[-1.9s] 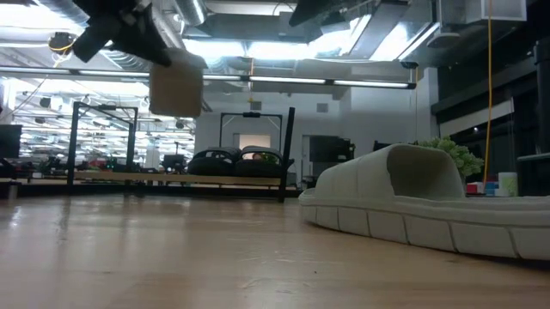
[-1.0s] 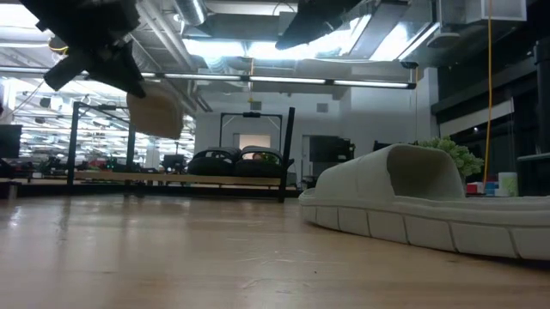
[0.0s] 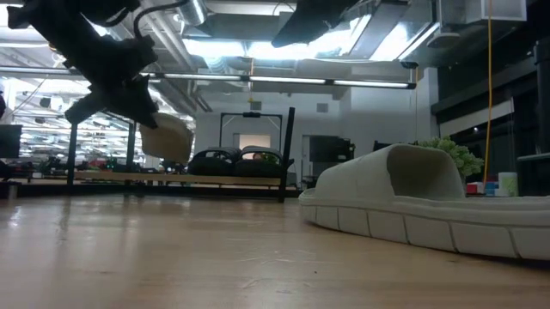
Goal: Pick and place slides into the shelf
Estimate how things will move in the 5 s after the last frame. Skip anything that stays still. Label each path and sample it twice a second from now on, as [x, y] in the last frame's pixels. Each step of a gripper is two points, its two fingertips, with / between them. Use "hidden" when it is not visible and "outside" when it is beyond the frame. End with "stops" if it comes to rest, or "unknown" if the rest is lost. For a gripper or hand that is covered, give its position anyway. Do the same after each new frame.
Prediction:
white slide sandal: [166, 139] [166, 145] [166, 150] [165, 150] [165, 155] stops
robot's left gripper: [159, 122]/[157, 125] [159, 130]/[157, 132] [162, 133]/[158, 137] [163, 132]/[157, 138] [162, 133]/[158, 138] [165, 128]/[163, 133] [176, 110]/[174, 111] [161, 138]/[159, 139] [160, 149]/[158, 152] [160, 150]/[157, 152] [157, 159]/[155, 162]
robot's right gripper: [275, 45]/[275, 45] [275, 45]/[275, 45] [275, 46]/[275, 46] [276, 47]/[276, 47] [278, 49]/[278, 49] [278, 49]/[278, 49] [280, 52]/[280, 52] stops

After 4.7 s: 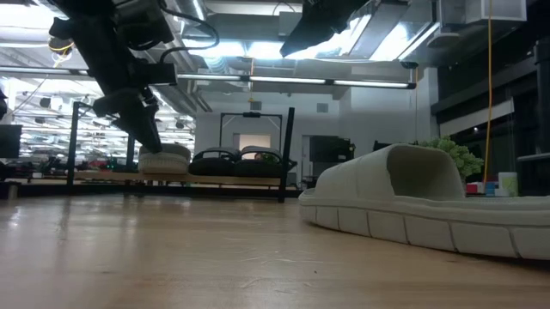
robot's left gripper: [160, 150]/[158, 152] [157, 162]/[155, 165] [157, 162]/[156, 163] [163, 146]/[162, 146] [151, 150]/[151, 150] [157, 150]/[157, 150] [154, 153]/[154, 153] [156, 153]/[154, 154] [164, 151]/[159, 154] [165, 149]/[157, 154] [171, 127]/[169, 129]
robot's right gripper: [282, 54]/[282, 54] [282, 55]/[282, 55] [283, 56]/[283, 56] [283, 56]/[284, 56] [289, 80]/[289, 80] [283, 75]/[283, 75] stops

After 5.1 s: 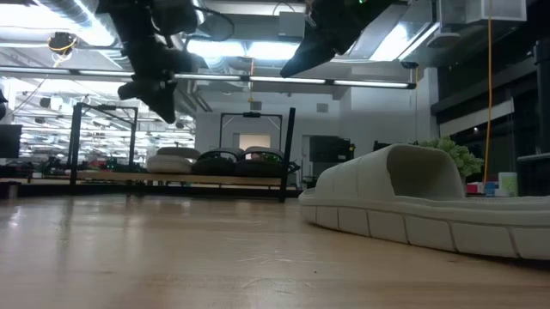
robot's left gripper: [172, 121]/[171, 123] [156, 125]/[156, 125] [177, 127]/[177, 128] [184, 141]/[182, 144] [184, 142]/[182, 146] [182, 143]/[180, 147] [187, 146]/[185, 150] [186, 149]/[185, 150] [187, 149]/[187, 149] [191, 148]/[191, 148] [191, 148]/[190, 149]
robot's right gripper: [283, 75]/[283, 75] [283, 76]/[283, 76] [286, 78]/[286, 79] [287, 80]/[287, 80] [287, 80]/[287, 80] [288, 81]/[288, 81] [292, 85]/[292, 85] stops

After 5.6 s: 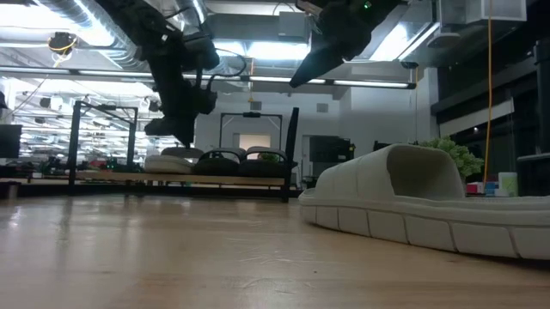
white slide sandal: [425, 204] [425, 204] [425, 204] [425, 204] [425, 204] [425, 204] [425, 204] [425, 204] [424, 201] [420, 186] [406, 112]
robot's left gripper: [191, 142]/[188, 146] [204, 112]/[204, 113] [207, 97]/[207, 97] [196, 96]/[196, 96] [199, 57]/[199, 57] [213, 65]/[213, 65] [205, 69]/[205, 69] [203, 75]/[203, 75] [202, 75]/[202, 75] [203, 75]/[203, 75] [213, 67]/[213, 67]
robot's right gripper: [292, 86]/[292, 86] [293, 85]/[293, 85] [316, 68]/[316, 68] [358, 82]/[358, 82] [412, 66]/[411, 66] [474, 74]/[473, 74] [451, 98]/[444, 99] [462, 145]/[425, 136] [434, 178]/[404, 163] [403, 169]/[399, 167] [372, 123]/[370, 122]

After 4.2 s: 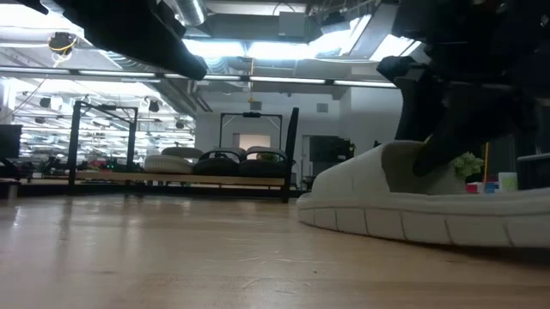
white slide sandal: [423, 199] [416, 164] [385, 85] [311, 45] [285, 41] [269, 35] [267, 37] [263, 35] [261, 35] [261, 38] [259, 43]
robot's left gripper: [203, 75]/[203, 75] [203, 75]/[203, 75] [215, 48]/[215, 48] outside outside outside outside outside outside [265, 17]/[266, 21] [265, 20]/[266, 23]
robot's right gripper: [416, 175]/[395, 164] [399, 166]/[397, 165] [352, 88]/[351, 87] [302, 43]/[302, 43] [288, 40]/[289, 39] [275, 36]/[276, 36] [273, 38]/[274, 37] stops

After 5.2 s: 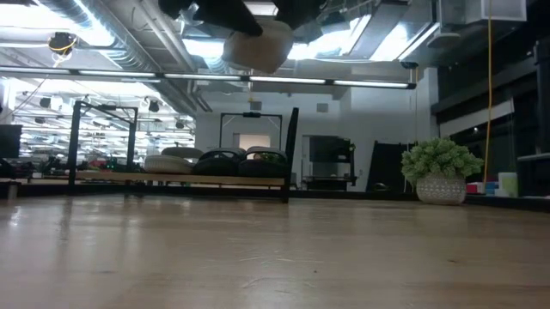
white slide sandal: [258, 45] [256, 41] [256, 36] [230, 48] [194, 60] [178, 58] [158, 85] [150, 100] [147, 115] [143, 124] [139, 132]
robot's left gripper: [259, 30]/[259, 32] [251, 33]/[251, 33] [247, 34]/[247, 35] [239, 25]/[239, 25] [194, 36]/[194, 36] [178, 34]/[178, 34] [155, 68]/[155, 68] [141, 78]/[141, 78] [136, 102]/[135, 102] [136, 110]/[135, 110] [133, 116]/[133, 116]
robot's right gripper: [269, 37]/[269, 37] [269, 34]/[270, 33] [280, 22]/[282, 21] [284, 6]/[286, 6] outside [316, 35]/[316, 35] [330, 54]/[330, 54] stops

